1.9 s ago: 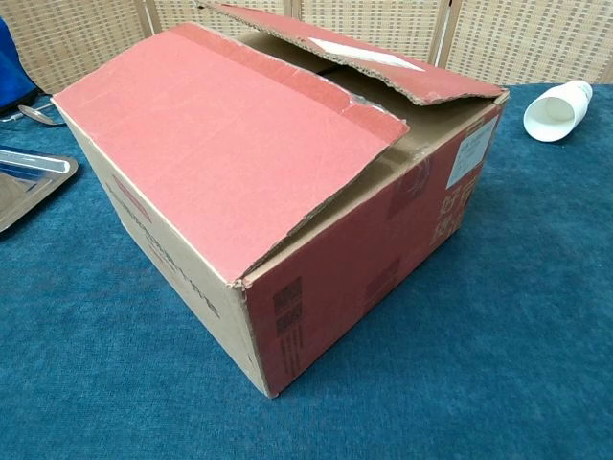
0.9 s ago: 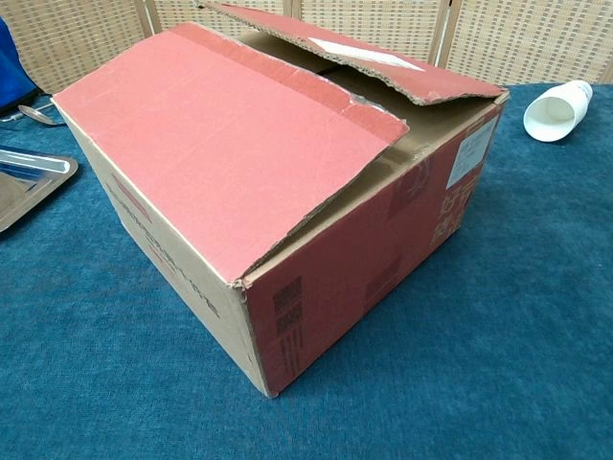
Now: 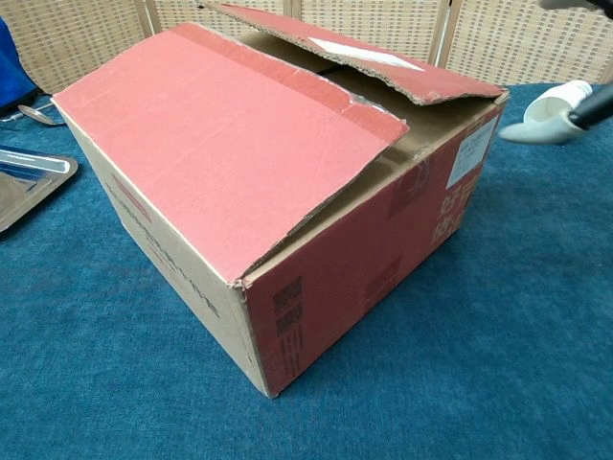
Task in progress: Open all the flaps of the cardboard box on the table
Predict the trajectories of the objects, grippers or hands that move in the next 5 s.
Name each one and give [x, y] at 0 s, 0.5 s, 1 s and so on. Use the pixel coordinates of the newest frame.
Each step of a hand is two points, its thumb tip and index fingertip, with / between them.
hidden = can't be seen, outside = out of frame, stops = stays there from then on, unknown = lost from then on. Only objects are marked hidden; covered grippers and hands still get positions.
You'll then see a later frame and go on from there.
right robot hand: [501, 133]/[541, 3] [443, 129]/[485, 5] [413, 130]/[461, 8] [407, 82]/[457, 0] [443, 25]/[479, 0] outside [500, 0]/[536, 0] [520, 0]/[554, 0] [518, 2]/[564, 0] [540, 30]/[588, 0] outside

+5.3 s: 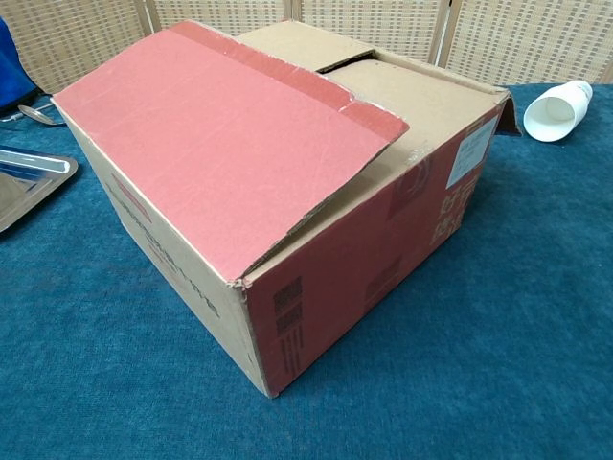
left robot hand: outside outside outside outside [259, 0]/[241, 2] [285, 0]/[261, 24] [292, 0]/[253, 45] [273, 0]/[228, 37] [266, 0]/[218, 34] [267, 0]/[219, 34] [277, 2]/[222, 32]

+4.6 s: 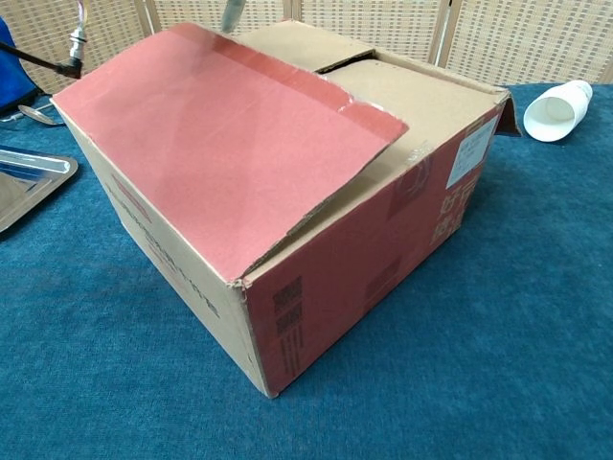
red and brown cardboard box: [283, 187] [283, 187] [283, 186] [281, 182] [278, 180] [276, 179] [274, 179] [272, 179] [270, 179] [270, 184] [262, 203]
left robot hand: [273, 0]/[227, 31] [278, 3]/[221, 33] [275, 4]/[210, 27] outside outside outside outside outside outside [89, 10]/[34, 46] [77, 45]/[4, 107]

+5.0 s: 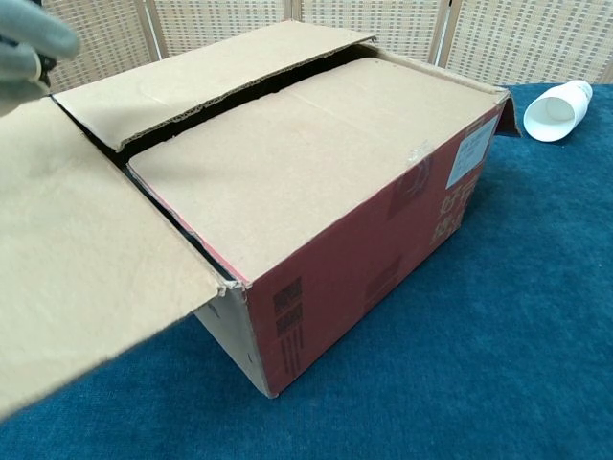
left robot hand: [77, 45]/[4, 107] [120, 49]/[116, 68] [158, 63]/[174, 45] [210, 92]/[225, 59] [255, 128]/[275, 93] [256, 134]/[278, 104] [230, 100]/[254, 71] [179, 40]/[203, 13] outside outside [33, 57]/[48, 26]

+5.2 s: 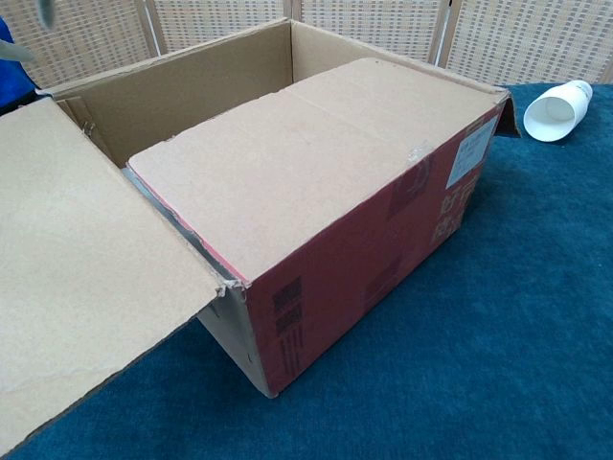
red and brown cardboard box: [262, 205] [262, 205] [262, 205] [262, 205] [265, 205] [277, 203] [277, 200] [280, 198] [287, 196] stops
left robot hand: [33, 57]/[48, 26] [123, 70]/[99, 48] [206, 36]/[164, 79] [266, 91]/[203, 125] [314, 85]/[246, 118] [359, 48]/[288, 87] [384, 12]/[313, 50] [435, 1]/[362, 38] [493, 8]/[417, 62] [507, 17]/[432, 74] [480, 5]/[411, 38]

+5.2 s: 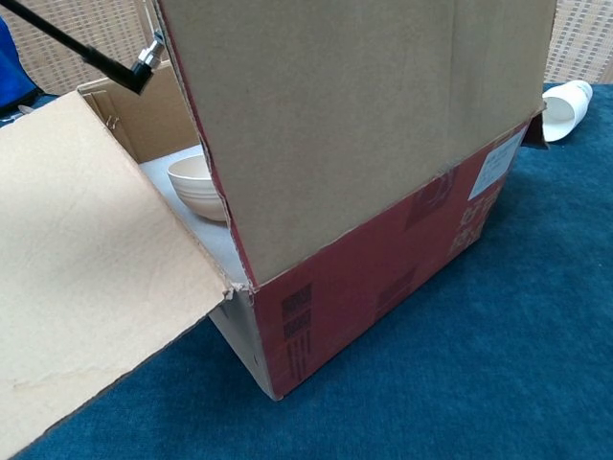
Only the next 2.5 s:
red and brown cardboard box: [285, 199] [289, 199] [293, 204] [302, 223] [306, 234] [306, 234]
left robot hand: [469, 0]/[402, 24] [508, 0]/[441, 29] [579, 0]/[506, 56] [610, 8]/[523, 99] [439, 10]/[367, 75] [151, 4]/[115, 0]

